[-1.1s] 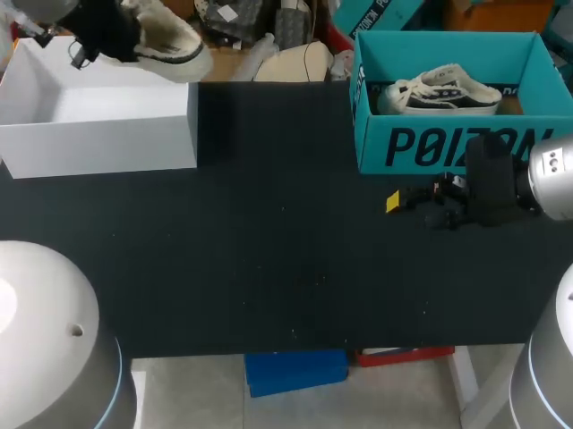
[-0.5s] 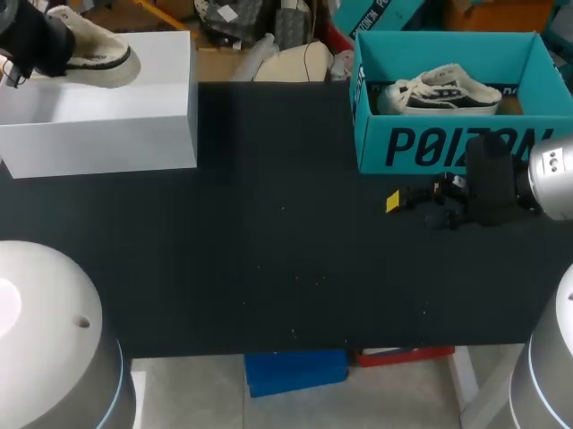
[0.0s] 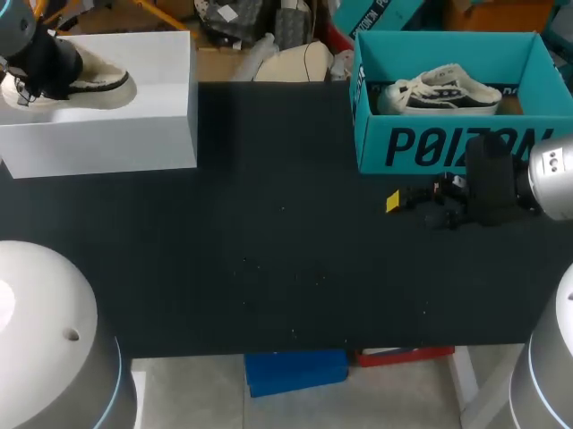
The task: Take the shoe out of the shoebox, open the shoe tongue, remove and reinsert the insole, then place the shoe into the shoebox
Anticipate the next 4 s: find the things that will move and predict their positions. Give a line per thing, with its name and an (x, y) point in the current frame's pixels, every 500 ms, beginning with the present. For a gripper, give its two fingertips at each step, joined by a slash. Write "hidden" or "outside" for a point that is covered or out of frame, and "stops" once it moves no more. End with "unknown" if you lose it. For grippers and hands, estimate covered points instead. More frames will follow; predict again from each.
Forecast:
black and white canvas sneaker: (69, 80) (83, 107) (82, 104) (80, 101) (80, 102) (82, 107) (83, 112) (84, 122) (87, 132)
robot's left gripper: (66, 94)/(66, 95) (82, 115)/(81, 117) (83, 110)/(82, 111) (70, 102)/(69, 104) (80, 111)/(80, 112) (80, 118)/(80, 120) (79, 123)/(79, 124) (79, 127)/(79, 128) (80, 122)/(79, 131)

